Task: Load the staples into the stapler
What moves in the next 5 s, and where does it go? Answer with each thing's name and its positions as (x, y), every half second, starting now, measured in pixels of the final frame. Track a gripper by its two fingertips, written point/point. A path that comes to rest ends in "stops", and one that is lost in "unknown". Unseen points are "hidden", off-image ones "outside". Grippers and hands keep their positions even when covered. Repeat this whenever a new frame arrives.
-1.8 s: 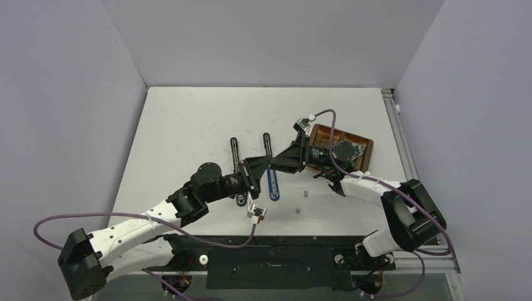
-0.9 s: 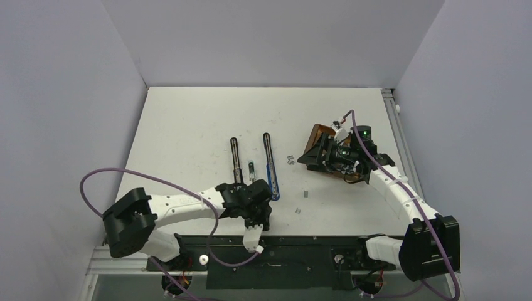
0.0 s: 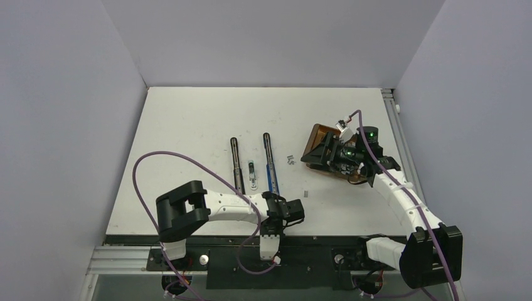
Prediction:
robot's left gripper: (273, 218)/(269, 218) (280, 209)/(272, 210) (258, 133)/(254, 157) (226, 128)/(239, 152) (228, 135)/(241, 159) stops
robot's right gripper: (303, 160)/(309, 165) (304, 162)/(311, 167) (289, 185)/(299, 186) (289, 211)/(301, 209) (289, 221)/(303, 219) (283, 216)/(295, 214) (286, 212)/(298, 210) (282, 212)/(295, 210) (281, 211)/(294, 209) (285, 208)/(294, 206) (287, 206)/(293, 205)

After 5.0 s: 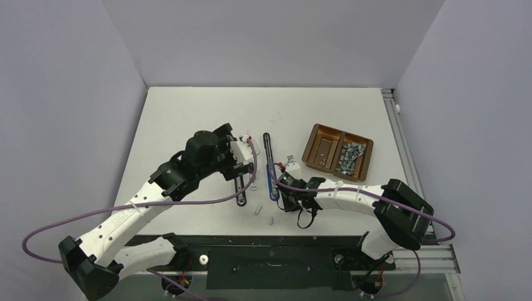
robot's left gripper: (230, 137)/(243, 161) (231, 137)/(243, 162) (237, 141)/(247, 167) (259, 154)/(261, 176) (266, 157)/(266, 175) (269, 162)/(267, 172) (269, 165)/(268, 170) (269, 167)/(268, 169) (268, 168)/(268, 168) (270, 180)/(270, 181) (286, 207)/(285, 207)
robot's right gripper: (287, 206)/(292, 205) (289, 204)/(290, 204) (285, 191)/(287, 191) (276, 176)/(277, 176) (273, 173)/(273, 173) (273, 173)/(273, 174) (270, 174)/(269, 175) (270, 175)/(269, 175) (270, 172)/(267, 175) (288, 142)/(293, 146) (306, 149)/(318, 153)

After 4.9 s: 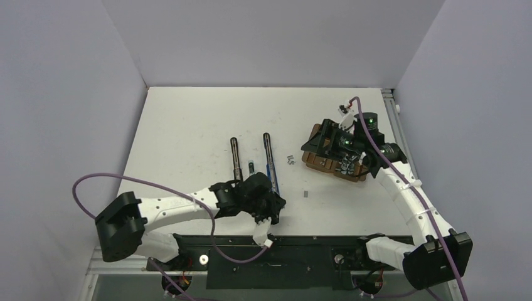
robot's left gripper: (284, 205)/(284, 205) (288, 213)/(287, 213) (283, 216)/(282, 216) (282, 217)/(276, 217) (283, 191)/(272, 195) (241, 153)/(234, 178) (235, 157)/(234, 184) (238, 156)/(238, 182) (240, 156)/(240, 183) (252, 162)/(250, 187) (267, 160)/(264, 178)
robot's right gripper: (304, 149)/(315, 153) (312, 152)/(325, 156) (315, 153)/(328, 157) (315, 154)/(328, 158) (309, 176)/(323, 179) (291, 197)/(306, 196) (295, 198)/(309, 198) (298, 196)/(306, 196) (302, 195)/(304, 195) (296, 190)/(297, 190) (283, 171)/(283, 171)

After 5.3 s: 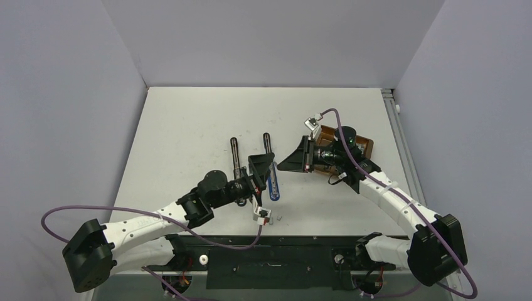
robot's left gripper: (274, 156)/(272, 171) (277, 148)/(276, 160) (278, 154)/(278, 160) (279, 160)/(279, 161) (279, 166)/(279, 167) (293, 191)/(292, 191) (293, 204)/(292, 204) (289, 209)/(287, 209) (294, 209)/(288, 208) (279, 151)/(270, 160) (213, 115)/(227, 137)
robot's right gripper: (280, 168)/(280, 168) (279, 169)/(279, 169) (280, 169)/(279, 169) (280, 167)/(280, 167) (284, 162)/(285, 166) (305, 160)/(314, 164) (313, 157)/(323, 163) (315, 157)/(324, 163) (316, 158)/(325, 163) (307, 162)/(319, 168) (286, 161)/(300, 164)

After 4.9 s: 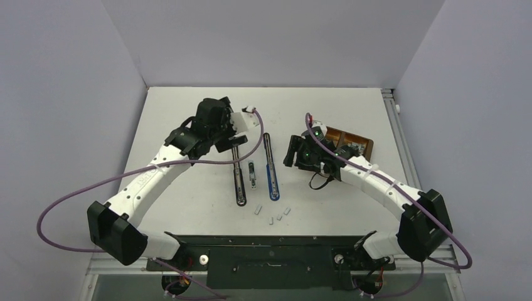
robot's left gripper: (217, 113)/(229, 136) (185, 128)/(206, 139) (179, 144)/(202, 151) (173, 148)/(197, 153) stops
robot's right gripper: (286, 162)/(301, 164) (281, 171)/(295, 172) (294, 192)/(314, 193) (282, 206)/(295, 207) (279, 212)/(290, 213) (280, 211)/(288, 211) (280, 209)/(286, 208) (280, 210)/(289, 209) (281, 210)/(287, 210) stops

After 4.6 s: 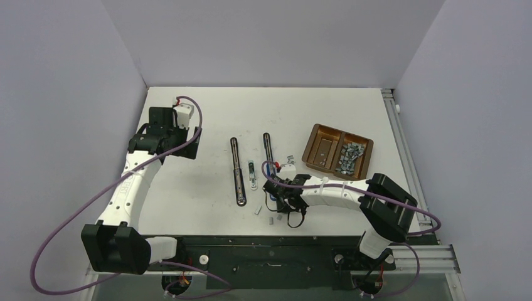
robot's left gripper: (171, 145)/(195, 151) (171, 145)/(195, 151) (171, 146)/(196, 152) (173, 148)/(197, 153) (174, 145)/(198, 150) (176, 145)/(199, 150) (178, 141)/(201, 146) (185, 131)/(207, 138) (186, 128)/(206, 134) (185, 121)/(204, 124) (179, 122)/(197, 123)
robot's right gripper: (282, 209)/(285, 209) (284, 208)/(285, 208) (280, 190)/(281, 190) (277, 182)/(278, 181) (289, 199)/(290, 199) (293, 192)/(297, 192) (318, 185)/(336, 191) (377, 181)/(387, 198) (382, 192)/(389, 206) (385, 198)/(388, 206) (372, 196)/(375, 202)

